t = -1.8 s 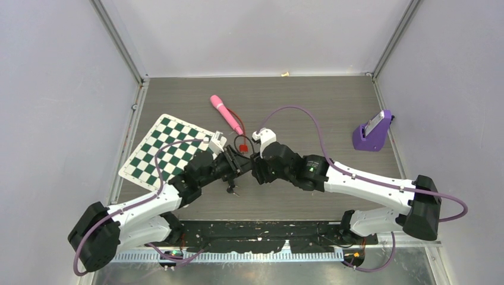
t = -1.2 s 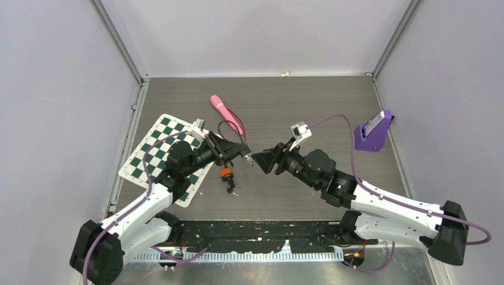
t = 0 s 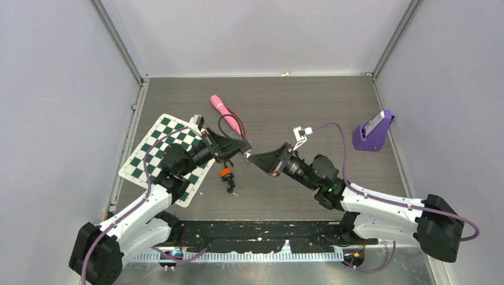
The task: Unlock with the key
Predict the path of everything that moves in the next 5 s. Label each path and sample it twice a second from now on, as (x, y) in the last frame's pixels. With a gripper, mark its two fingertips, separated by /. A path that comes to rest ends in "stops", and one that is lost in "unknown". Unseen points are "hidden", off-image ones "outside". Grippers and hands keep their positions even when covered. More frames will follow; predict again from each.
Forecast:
black cable padlock: (235, 135) (235, 135) (234, 138) (239, 138) (237, 144) (238, 146) (236, 146) (236, 148) (236, 147) (236, 146) (235, 143)
small silver keys: (248, 157) (248, 159) (248, 161) (251, 160) (259, 154) (260, 158) (255, 160) (256, 164) (255, 162) (255, 161) (252, 159)
robot's left gripper: (245, 143)/(244, 141) (245, 144)/(245, 142) (244, 147)/(245, 146) (249, 146)/(249, 145) (247, 147)/(247, 146) (247, 150)/(247, 148) (246, 152)/(246, 150) (247, 154)/(247, 153) (247, 154)/(247, 153) (246, 153)/(246, 152) (245, 150)/(245, 149)
robot's right gripper: (249, 157)/(249, 157) (249, 157)/(249, 157) (249, 159)/(249, 159) (250, 158)/(250, 158) (259, 146)/(259, 146) (265, 150)/(269, 145) (260, 171)/(269, 156) (254, 168)/(262, 154) (254, 165)/(258, 157) (255, 163)/(255, 161) (253, 158)/(254, 157)

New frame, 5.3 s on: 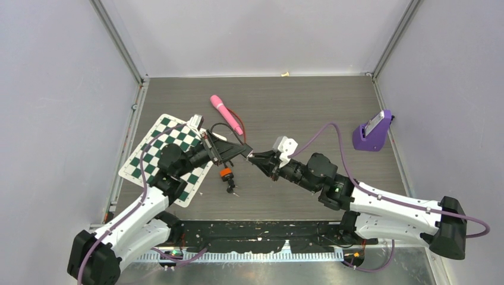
robot's right gripper: (250, 156)/(251, 155) (246, 159)/(253, 148) (258, 169)/(266, 157) (254, 167)/(258, 158) (247, 171)/(249, 164) (247, 167)/(249, 162) (248, 162)/(249, 161) (246, 159)/(246, 159) (250, 160)/(253, 157) (249, 165)/(262, 152) (236, 169)/(250, 152)

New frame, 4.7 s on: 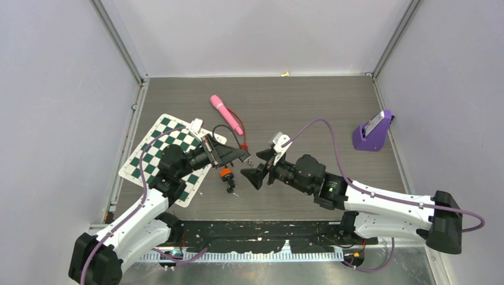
black cable padlock: (233, 144) (233, 144) (232, 145) (237, 149) (236, 149) (226, 136) (228, 135) (236, 142) (236, 145) (238, 149) (247, 158)
small silver keys: (250, 162) (249, 162) (248, 160) hidden hidden (239, 144) (244, 152) (251, 162) hidden hidden hidden
robot's left gripper: (242, 151)/(242, 150) (241, 152)/(242, 151) (239, 153)/(241, 150) (233, 151)/(235, 147) (234, 150)/(235, 150) (217, 130)/(217, 129) (226, 131)/(226, 131) (234, 140)/(235, 140) (235, 140)/(235, 140) (230, 146)/(232, 145) (212, 136)/(222, 134)
robot's right gripper: (242, 171)/(256, 154) (237, 163)/(249, 149) (240, 161)/(247, 154) (245, 164)/(251, 157) (246, 168)/(252, 161) (263, 179)/(263, 179) (252, 175)/(265, 160) (239, 158)/(253, 143) (241, 156)/(247, 149) (249, 164)/(254, 156) (256, 168)/(262, 160)

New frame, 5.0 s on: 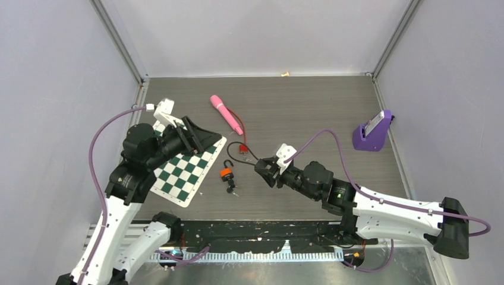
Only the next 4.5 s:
black cable padlock: (247, 158) (243, 159) (239, 160) (236, 167) (242, 165) (261, 148) (274, 142) (271, 145) stops
robot's left gripper: (211, 136)/(221, 134) (237, 150)/(247, 146) (239, 154)/(247, 150) (242, 156)/(243, 155) (227, 144)/(227, 143) (220, 141)/(230, 127) (189, 152)/(209, 150) (149, 166)/(177, 164) (109, 176)/(137, 165) (116, 170)/(143, 158)
robot's right gripper: (256, 168)/(262, 160) (252, 170)/(257, 162) (247, 170)/(253, 161) (244, 174)/(249, 165) (249, 180)/(255, 172) (272, 165)/(279, 159) (280, 152)/(288, 149) (269, 148)/(290, 142) (347, 132)/(372, 139) (367, 148)/(395, 156)

